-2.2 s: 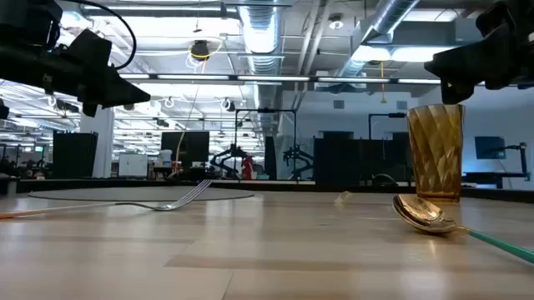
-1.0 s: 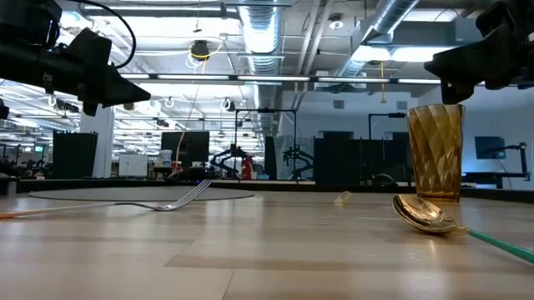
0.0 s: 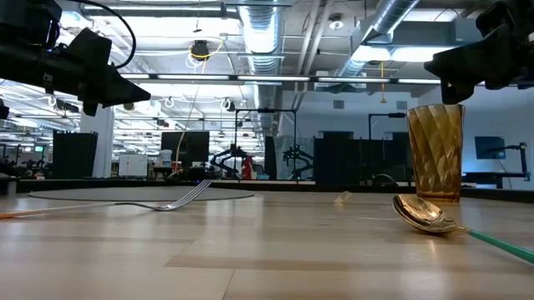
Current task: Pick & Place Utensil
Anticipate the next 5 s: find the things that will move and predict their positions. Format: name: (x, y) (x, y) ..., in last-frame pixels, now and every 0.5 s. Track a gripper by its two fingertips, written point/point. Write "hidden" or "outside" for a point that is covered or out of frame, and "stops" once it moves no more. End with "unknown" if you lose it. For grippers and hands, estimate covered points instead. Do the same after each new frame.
robot's left gripper: (150, 96)/(150, 96) (150, 96)/(150, 96) (150, 96)/(150, 96) (152, 70)/(152, 70) (145, 35)/(145, 35) (147, 25)/(147, 25) (142, 15)/(141, 9) stops
robot's right gripper: (430, 63)/(424, 68) (430, 63)/(424, 68) (430, 63)/(424, 68) (429, 44)/(423, 49) (434, 19)/(427, 27) outside/(433, 6) outside outside outside outside outside

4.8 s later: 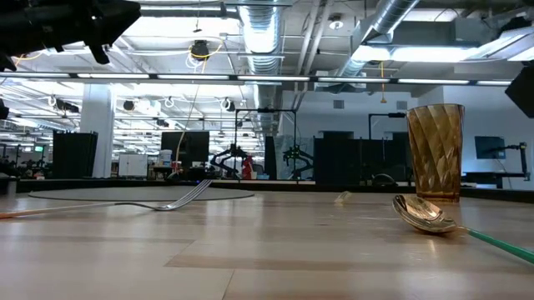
white bowl: hidden hidden hidden (289, 85) (300, 104) (302, 104) (295, 86) (289, 73) (288, 73) (285, 72) (279, 71)
robot's left gripper: (141, 13)/(140, 7) (141, 13)/(140, 7) (142, 5)/outside outside (256, 34)/(252, 30) (259, 74)/(263, 72) (250, 65)/(256, 63) (248, 62)/(255, 59) (258, 65)/(265, 63) (254, 64)/(255, 64) (250, 67)/(251, 67)
robot's right gripper: outside outside (510, 127)/(509, 127) (303, 101)/(304, 102) (327, 124)/(327, 124) (317, 103)/(318, 103) (315, 87)/(316, 87) (314, 82)/(315, 83) (314, 82)/(315, 83) (310, 78)/(312, 79) (298, 70)/(306, 74)

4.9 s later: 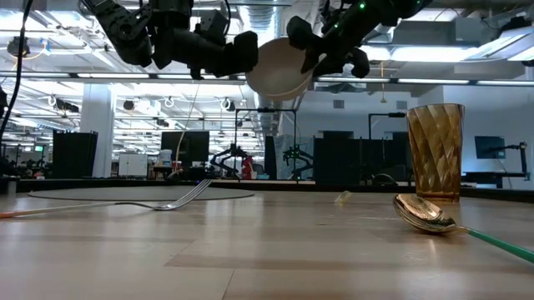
white bowl: (279, 69) (279, 77) (260, 100) (208, 89) (150, 123) (133, 163) (129, 168) stops
robot's left gripper: (252, 66)/(252, 66) (252, 70)/(252, 70) (236, 81)/(236, 81) (189, 72)/(190, 72) (136, 105)/(137, 104) (124, 143)/(124, 143) (123, 145)/(125, 145) (136, 133)/(139, 132) (172, 58)/(172, 50) (166, 85)/(160, 77) (95, 175)/(90, 168)
robot's right gripper: (300, 71)/(307, 74) (293, 67)/(307, 73) (287, 61)/(303, 66) (282, 54)/(297, 58) (285, 60)/(300, 62) (285, 60)/(300, 62) (285, 60)/(299, 62) (285, 60)/(299, 62) (285, 60)/(299, 62) (285, 59)/(299, 62) (288, 65)/(301, 65)

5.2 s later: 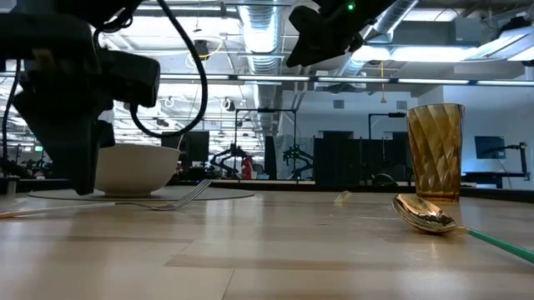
fork with orange handle: (105, 203) (105, 203) (108, 203) (92, 166) (76, 129) (67, 110) (80, 134) (89, 147) stops
robot's left gripper: (89, 192)/(84, 188) (96, 203)/(92, 201) (99, 208)/(98, 208) (137, 127)/(137, 127) (70, 102)/(70, 102) (72, 118)/(72, 118) (77, 140)/(79, 139) (91, 143)/(93, 142) (145, 110)/(146, 109) (180, 61)/(180, 61) (182, 60)/(182, 60)
robot's right gripper: (288, 65)/(301, 64) (287, 63)/(300, 63) (287, 64)/(300, 64) (288, 65)/(301, 65) (289, 69)/(302, 67) (290, 69)/(303, 69) (286, 70)/(298, 71) (286, 70)/(298, 71) (288, 73)/(299, 73) (307, 62)/(318, 80) (412, 76)/(433, 112)

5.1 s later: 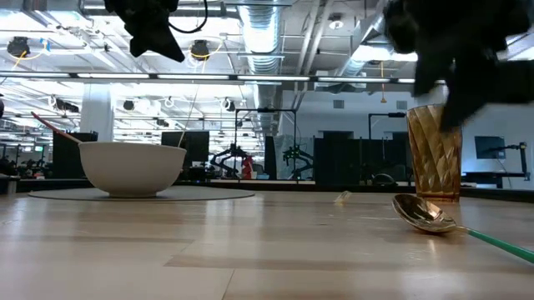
gold spoon with green handle: (461, 228) (461, 228) (451, 228) (436, 226) (388, 216) (368, 211) (370, 211) (370, 211) (344, 201) (295, 187) (302, 200)
robot's left gripper: (182, 60)/(182, 60) (200, 41)/(200, 41) (203, 38)/(203, 37) stops
robot's right gripper: (420, 100)/(443, 132) (463, 156)/(501, 185) (488, 236)/(526, 253) (407, 231)/(408, 232) (349, 219)/(350, 220) (362, 222)/(362, 222) (402, 231)/(397, 228) (412, 232)/(408, 230) (347, 191)/(347, 191) (309, 173)/(309, 173) (313, 197)/(313, 197)

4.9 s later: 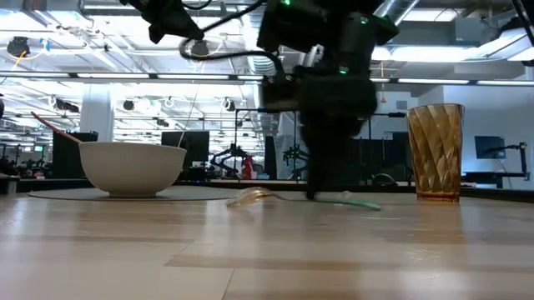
gold spoon with green handle: (302, 200) (305, 201) (306, 199) (303, 196) (281, 165) (279, 137) (269, 77) (271, 23) (224, 10) (217, 3) (217, 3)
robot's left gripper: (202, 38)/(202, 37) (202, 37)/(202, 37) (202, 38)/(202, 37) (202, 38)/(202, 38) (201, 38)/(202, 38) (194, 38)/(194, 38) (195, 37)/(195, 37) (179, 6)/(179, 6) (193, 11)/(192, 10) (210, 25)/(206, 17) (217, 10)/outside
robot's right gripper: (311, 195)/(311, 195) (307, 196)/(307, 195) (343, 210)/(341, 208) (337, 207)/(337, 206) (306, 173)/(305, 172) (297, 146)/(298, 144) (282, 97)/(284, 96) (272, 45)/(274, 45) (221, 11)/(222, 13) outside outside

